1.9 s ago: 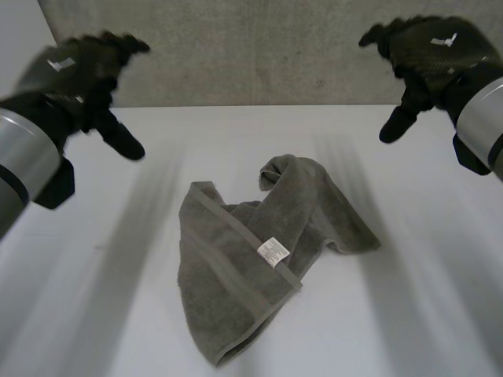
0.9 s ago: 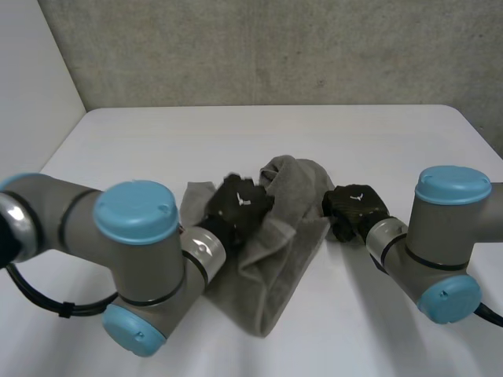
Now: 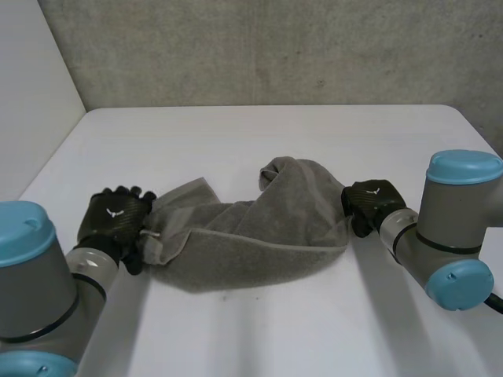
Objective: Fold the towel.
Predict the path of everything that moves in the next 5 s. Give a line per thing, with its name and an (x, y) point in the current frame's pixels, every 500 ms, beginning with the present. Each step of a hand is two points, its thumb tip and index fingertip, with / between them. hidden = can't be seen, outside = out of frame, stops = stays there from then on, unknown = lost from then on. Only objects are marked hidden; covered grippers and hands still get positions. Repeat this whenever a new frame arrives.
gray towel: (248, 229) (249, 229) (245, 230) (243, 230) (239, 230) (234, 230) (237, 230) (237, 230) (241, 218) (257, 195) (298, 173)
left hand: (135, 270)/(153, 198) (143, 287)/(182, 209) (146, 306)/(180, 243) (141, 292)/(169, 242) (106, 249)/(127, 197) (132, 262)/(161, 219) (120, 224)/(148, 177) (127, 239)/(155, 198) (126, 195)/(149, 154) (139, 153)/(155, 110) (190, 202)/(205, 167)
right hand: (361, 233)/(347, 214) (362, 236)/(347, 215) (361, 238)/(347, 218) (361, 240)/(346, 219) (360, 241)/(346, 220) (360, 242)/(345, 221) (360, 229)/(346, 210) (361, 234)/(347, 216) (367, 185)/(354, 168) (378, 113)/(366, 95) (402, 93)/(386, 71)

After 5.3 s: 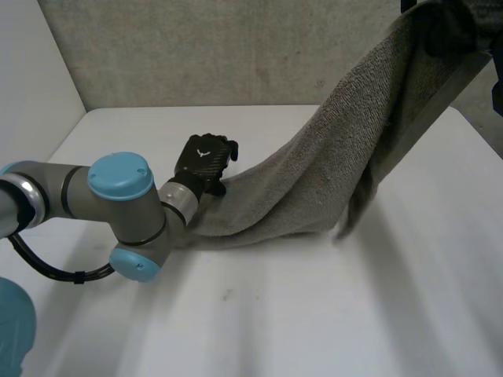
gray towel: (336, 154) (341, 167) (326, 184) (317, 203) (317, 213) (312, 199) (295, 127) (261, 163) (265, 185) (265, 185) (267, 194)
left hand: (221, 191)/(234, 159) (244, 221)/(271, 184) (192, 184)/(204, 168) (187, 185)/(200, 164) (208, 207)/(225, 185) (201, 181)/(216, 159) (162, 81)/(173, 58) (139, 198)/(149, 181) (111, 225)/(120, 208) (111, 225)/(119, 207) (108, 243)/(119, 224)
right hand: (433, 50)/(409, 24) (429, 60)/(403, 26) (420, 79)/(401, 49) (412, 101)/(396, 74) (405, 117)/(390, 93) (408, 105)/(392, 85) (428, 47)/(409, 31) (392, 203)/(378, 186) (405, 232)/(394, 202) (398, 240)/(387, 198) (416, 244)/(403, 216)

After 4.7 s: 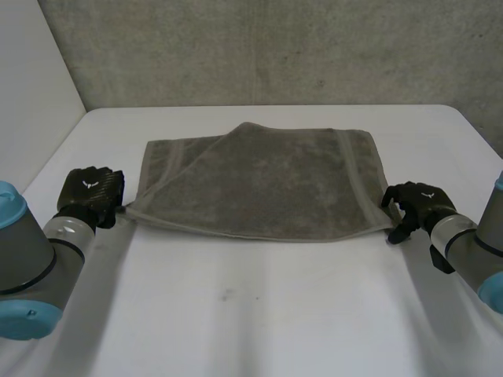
gray towel: (265, 185) (269, 201) (272, 206) (275, 193) (278, 181) (277, 187) (277, 192) (277, 192) (281, 192) (325, 203) (270, 204)
left hand: (111, 225)/(119, 207) (105, 256)/(118, 234) (110, 256)/(125, 232) (131, 207)/(142, 185) (151, 159)/(159, 137) (149, 178)/(157, 127) (147, 198)/(157, 122) (149, 221)/(160, 145) (150, 232)/(160, 157) stops
right hand: (392, 240)/(384, 205) (431, 246)/(415, 223) (447, 234)/(428, 217) (428, 194)/(415, 174) (409, 153)/(401, 132) (421, 175)/(407, 131) (430, 196)/(412, 139) (427, 212)/(413, 182) (436, 211)/(424, 193) (464, 146)/(455, 130) (231, 234)/(206, 210)

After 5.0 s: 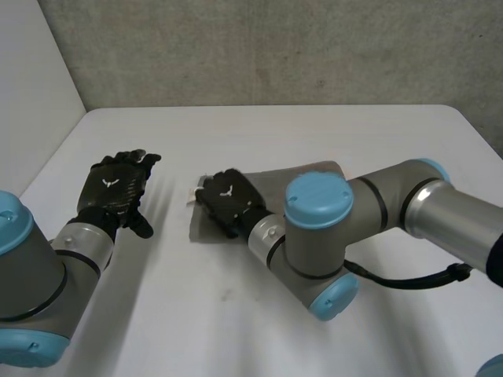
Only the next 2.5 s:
gray towel: (270, 204) (270, 204) (270, 204) (266, 207) (259, 212) (253, 215)
left hand: (149, 234)/(160, 157) (152, 234)/(163, 158) (156, 235)/(167, 158) (169, 226)/(180, 150) (188, 210)/(199, 136) (203, 198)/(214, 124)
right hand: (231, 234)/(206, 210) (283, 236)/(261, 213) (335, 239)/(317, 216) (337, 231)/(319, 196) (306, 216)/(286, 161) (281, 205)/(260, 133)

